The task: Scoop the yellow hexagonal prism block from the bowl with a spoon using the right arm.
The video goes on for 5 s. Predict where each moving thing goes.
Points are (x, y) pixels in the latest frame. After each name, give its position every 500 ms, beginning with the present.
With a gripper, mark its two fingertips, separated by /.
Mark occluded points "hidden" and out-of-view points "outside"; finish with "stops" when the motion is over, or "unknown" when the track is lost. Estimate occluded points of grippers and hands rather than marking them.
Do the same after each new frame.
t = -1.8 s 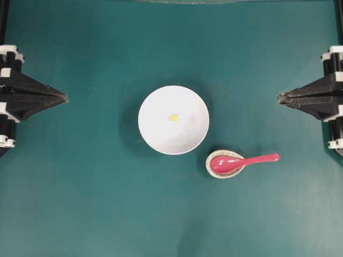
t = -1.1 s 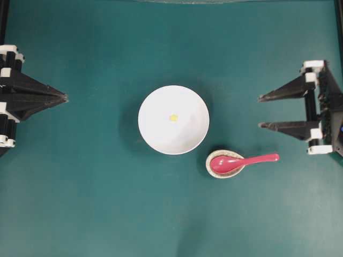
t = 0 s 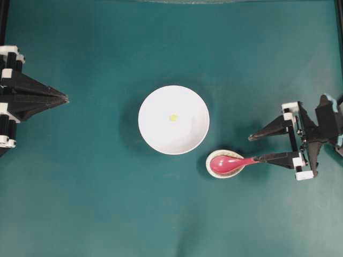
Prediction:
red spoon: (242, 162) (242, 162) (242, 162) (242, 162) (242, 160) (242, 158) (239, 150) (230, 128) (218, 115) (205, 112) (201, 118)
robot's right gripper: (259, 164)/(253, 132) (253, 175)/(247, 143) (254, 177)/(248, 146) (254, 176)/(249, 148) (253, 172)/(249, 148) (253, 169)/(250, 150) (251, 158)/(249, 138) (240, 133)/(239, 113) (227, 121)/(228, 100) (214, 120)/(216, 101) (212, 125)/(216, 108)

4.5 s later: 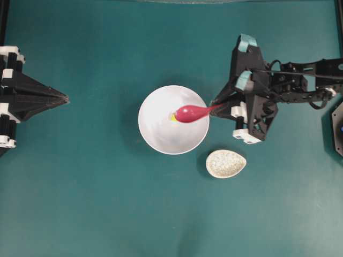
red spoon: (204, 111) (201, 118) (201, 117) (200, 117) (198, 117) (196, 117) (188, 114) (180, 111) (174, 110) (172, 112) (169, 114)
yellow hexagonal block: (174, 118) (174, 118) (174, 118) (174, 118) (174, 118) (174, 118) (164, 116) (155, 114) (150, 113) (147, 114) (144, 115)
robot's right gripper: (214, 120)/(216, 100) (212, 126)/(216, 108) (210, 123)/(215, 106) (209, 123)/(214, 106) (206, 123)/(211, 106) (202, 123)/(207, 106) (190, 118)/(195, 102) (181, 114)/(186, 97) (176, 113)/(181, 97) (175, 117)/(180, 100) (173, 119)/(178, 102)

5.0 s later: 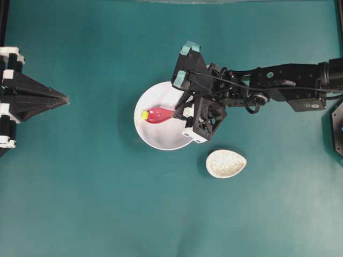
red spoon: (169, 114) (168, 113) (167, 112) (172, 109) (180, 108) (190, 104) (195, 100) (195, 96) stops
yellow hexagonal block: (144, 115) (146, 114) (148, 112) (152, 109) (159, 107) (170, 104) (174, 101) (173, 97) stops
robot's right gripper: (173, 119)/(178, 102) (171, 117)/(176, 101) (173, 117)/(178, 100) (177, 114)/(182, 97) (187, 113)/(191, 96) (201, 114)/(205, 96) (206, 108)/(209, 88) (205, 103)/(208, 82) (206, 105)/(209, 84) stops

